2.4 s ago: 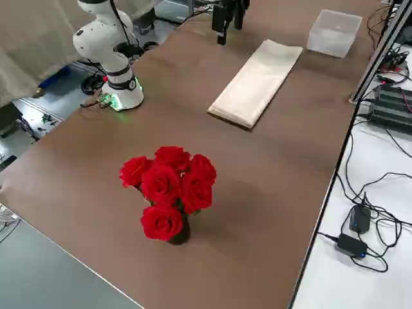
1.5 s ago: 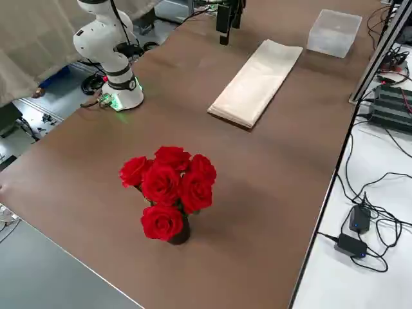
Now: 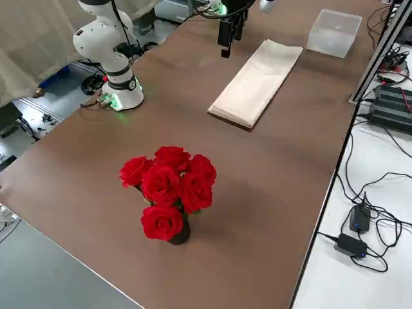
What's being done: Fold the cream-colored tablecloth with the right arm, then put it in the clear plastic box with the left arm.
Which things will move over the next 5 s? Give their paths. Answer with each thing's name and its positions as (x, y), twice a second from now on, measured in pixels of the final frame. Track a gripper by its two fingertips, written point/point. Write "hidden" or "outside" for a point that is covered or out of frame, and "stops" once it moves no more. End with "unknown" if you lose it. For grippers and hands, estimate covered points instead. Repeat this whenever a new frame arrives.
robot's right gripper: (226, 56)/(237, 40) (227, 74)/(236, 57) (232, 93)/(242, 74) (227, 111)/(239, 91) (224, 120)/(237, 102) (221, 116)/(234, 100) (223, 114)/(235, 98) (224, 119)/(235, 104) (227, 123)/(238, 108) stops

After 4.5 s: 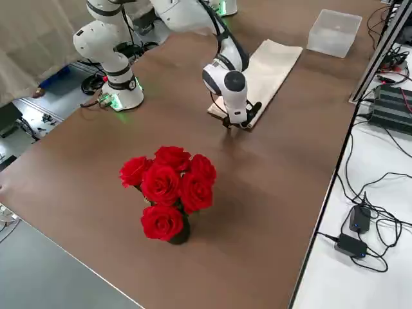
cream-colored tablecloth: (256, 82) (256, 82) (256, 82) (256, 83) (256, 83) (256, 83) (257, 82) (257, 81) (258, 79) (259, 75) (258, 71)
robot's right gripper: (229, 124)/(240, 110) (229, 124)/(240, 110) (228, 125)/(237, 112) (228, 124)/(236, 113) (230, 121)/(235, 115) (231, 119)/(235, 115) (234, 116)/(235, 115) (235, 114)/(236, 113) (236, 108)/(237, 107) (236, 100)/(236, 99) (234, 89)/(235, 88)

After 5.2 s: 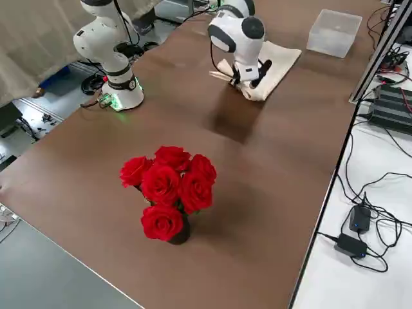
cream-colored tablecloth: (258, 69) (259, 67) (260, 65) (260, 61) (259, 57) (259, 55) (259, 54) (260, 53) (261, 54) (262, 52) (264, 51)
robot's right gripper: (236, 83)/(237, 82) (239, 70)/(240, 69) (241, 65)/(242, 64) (246, 53)/(247, 52) (248, 43)/(249, 42) (245, 45)/(246, 44) (245, 44)/(246, 43) (252, 31)/(254, 29) (260, 34)/(261, 33) (265, 29)/(267, 28) (268, 26)/(269, 25)

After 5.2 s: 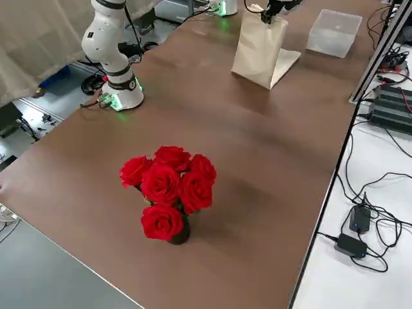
cream-colored tablecloth: (264, 50) (264, 49) (264, 49) (265, 50) (265, 51) (266, 51) (266, 52) (267, 53) (267, 55) stops
robot's right gripper: (267, 24)/(269, 23) (265, 19)/(266, 18) (269, 22)/(271, 21) (275, 25)/(276, 24) (274, 25)/(275, 24) (272, 22)/(273, 21) (275, 22)/(276, 21) (278, 26)/(279, 26) (277, 26)/(278, 25) (279, 32)/(280, 31) (280, 36)/(281, 35)

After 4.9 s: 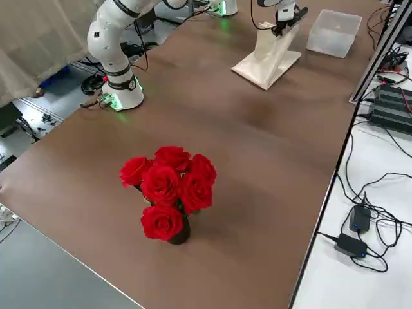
robot's left gripper: outside outside outside outside outside outside outside outside (295, 17)/(300, 16) (291, 40)/(297, 38) (289, 48)/(295, 45)
robot's right gripper: (280, 36)/(281, 35) (281, 35)/(282, 34) (280, 33)/(281, 32) (278, 34)/(279, 33) (278, 35)/(280, 34) (278, 36)/(281, 32) (277, 38)/(285, 28) (273, 52)/(283, 42) (277, 63)/(288, 52) (275, 70)/(286, 58) (273, 70)/(286, 57)

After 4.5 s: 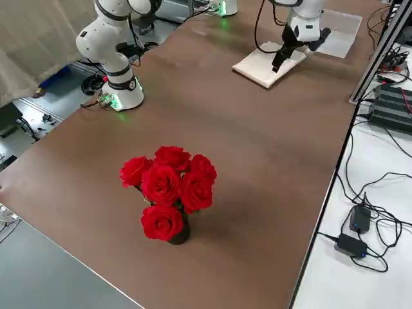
cream-colored tablecloth: (269, 64) (269, 64) (269, 64) (269, 64) (271, 61) (275, 53) (277, 47) (269, 50) (261, 52) (259, 49) (258, 47)
robot's left gripper: (291, 40)/(297, 38) (289, 48)/(295, 45) (285, 52)/(292, 49) (286, 53)/(291, 51) (288, 54)/(288, 54) (290, 47)/(291, 46) (296, 23)/(296, 23) (283, 24)/(283, 24) (272, 33)/(273, 32) (274, 27)/(274, 26) (279, 17)/(279, 16)
robot's right gripper: (275, 70)/(286, 58) (273, 70)/(286, 57) (264, 66)/(280, 54) (250, 56)/(270, 45) (231, 43)/(252, 32) (222, 44)/(240, 33) (225, 43)/(242, 31) (225, 44)/(242, 32) (225, 43)/(242, 31) stops

